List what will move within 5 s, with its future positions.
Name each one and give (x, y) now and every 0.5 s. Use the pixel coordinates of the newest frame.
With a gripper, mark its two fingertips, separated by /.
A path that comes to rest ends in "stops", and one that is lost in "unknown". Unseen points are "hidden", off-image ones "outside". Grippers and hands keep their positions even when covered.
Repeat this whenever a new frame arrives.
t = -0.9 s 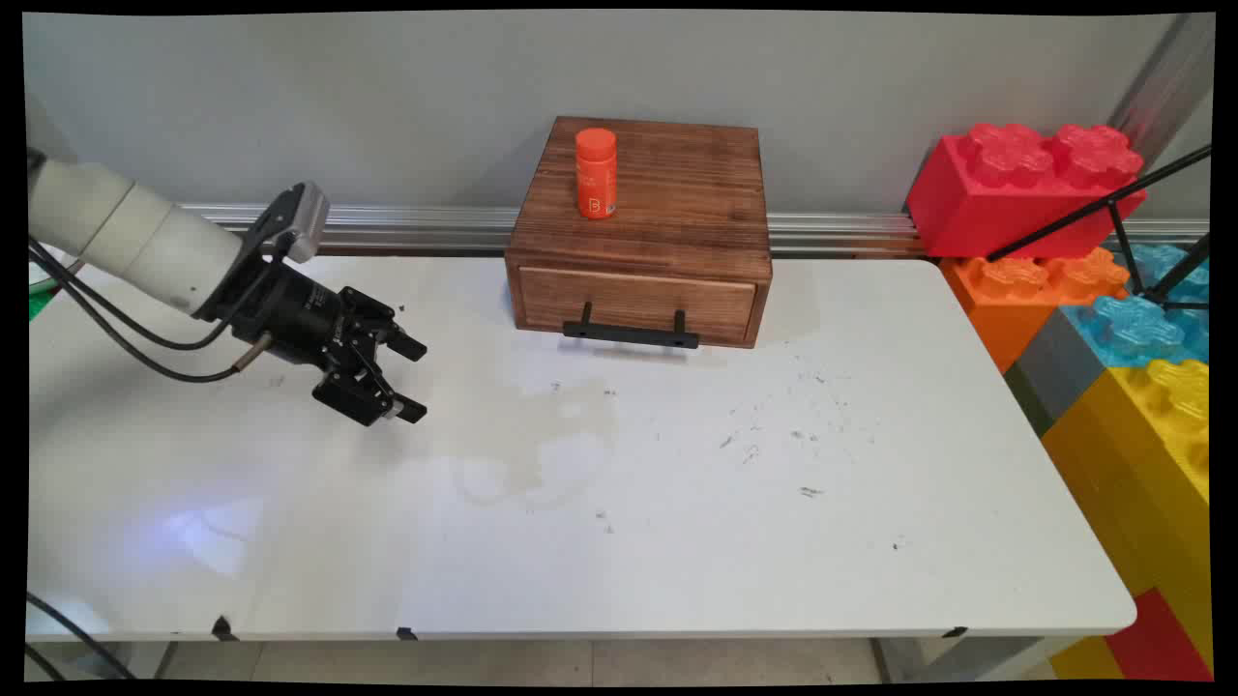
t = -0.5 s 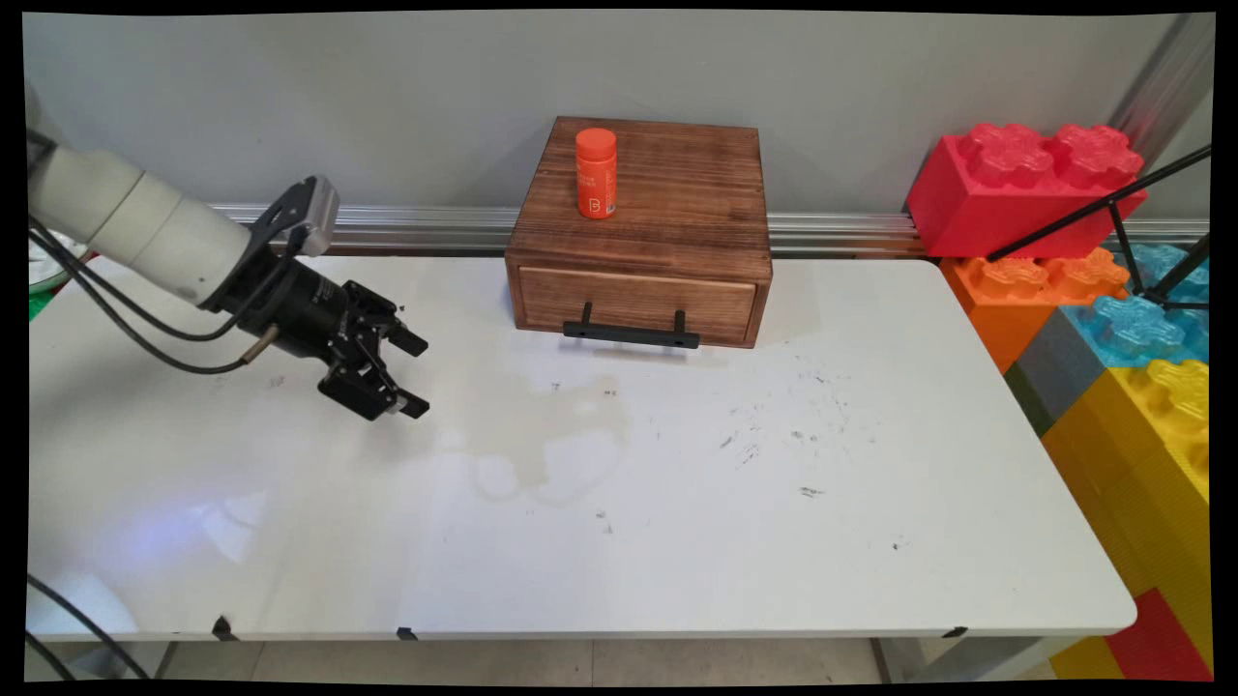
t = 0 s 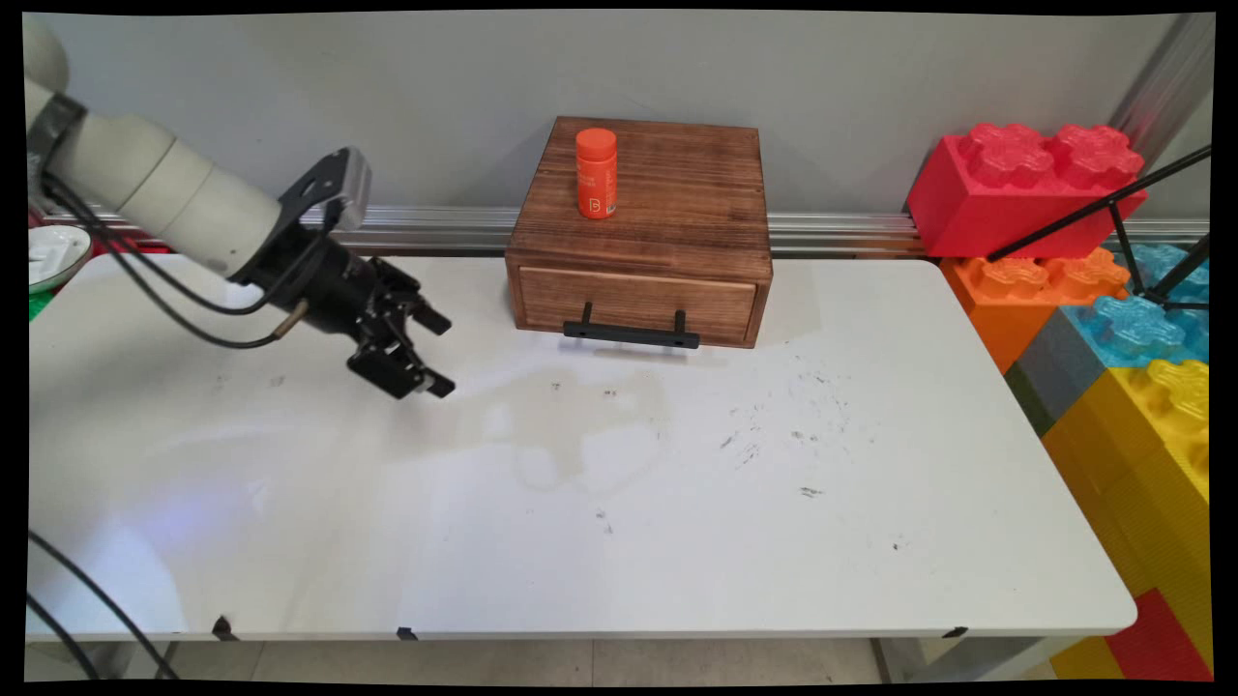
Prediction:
wooden drawer with black handle: (642, 244) (642, 244) (642, 244) (642, 244) (642, 244) (642, 244) (642, 245) (642, 255) (640, 275) (639, 294) (637, 315)
blue snack packet: hidden hidden hidden hidden hidden hidden hidden hidden (640, 283) (639, 300) (637, 320)
black robot gripper: (447, 327)/(451, 389) (523, 291)/(529, 356) (570, 290)/(570, 356) (614, 292)/(609, 358) (622, 305)/(615, 369) (631, 322)/(625, 382) (637, 334)/(631, 394) (640, 349)/(634, 411) (638, 373)/(632, 437) (632, 397)/(626, 464) (627, 424)/(620, 493)

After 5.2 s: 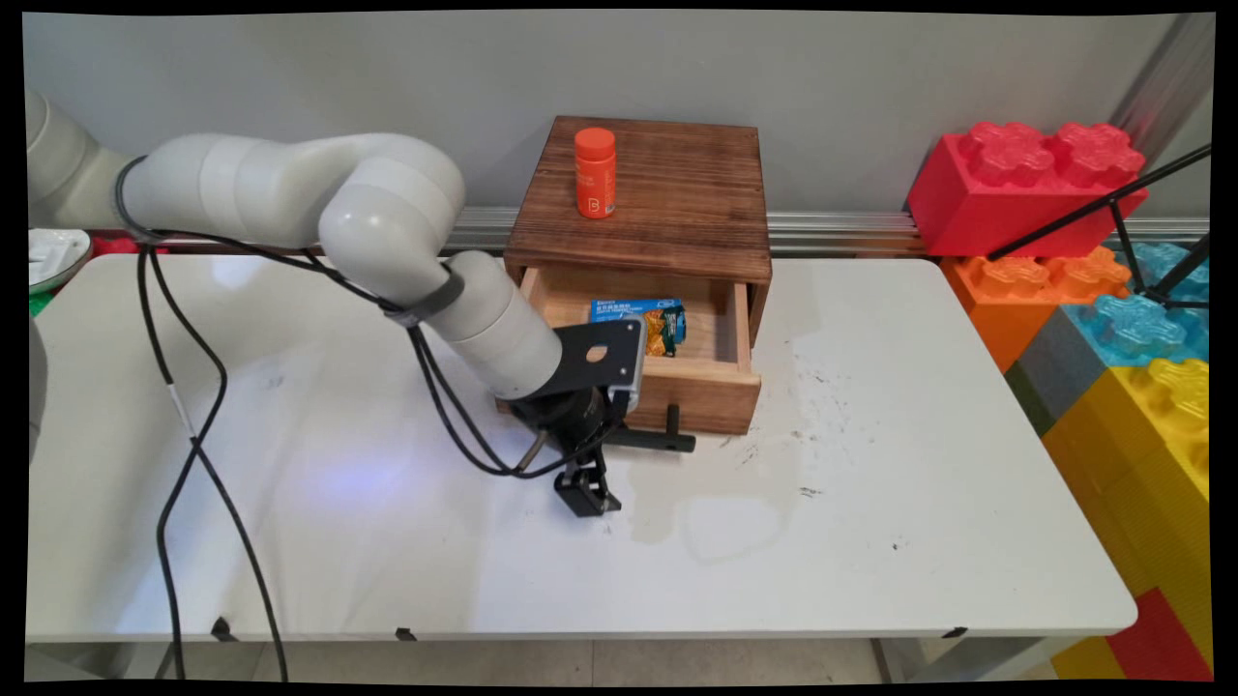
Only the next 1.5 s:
wooden drawer with black handle: (636, 323) (634, 343) (632, 363) (629, 385)
blue snack packet: (636, 329) (634, 348) (632, 368) (629, 391)
black robot gripper: (625, 435)/(617, 505) (621, 462)/(613, 536) (616, 489)/(609, 567) (612, 520)/(604, 601)

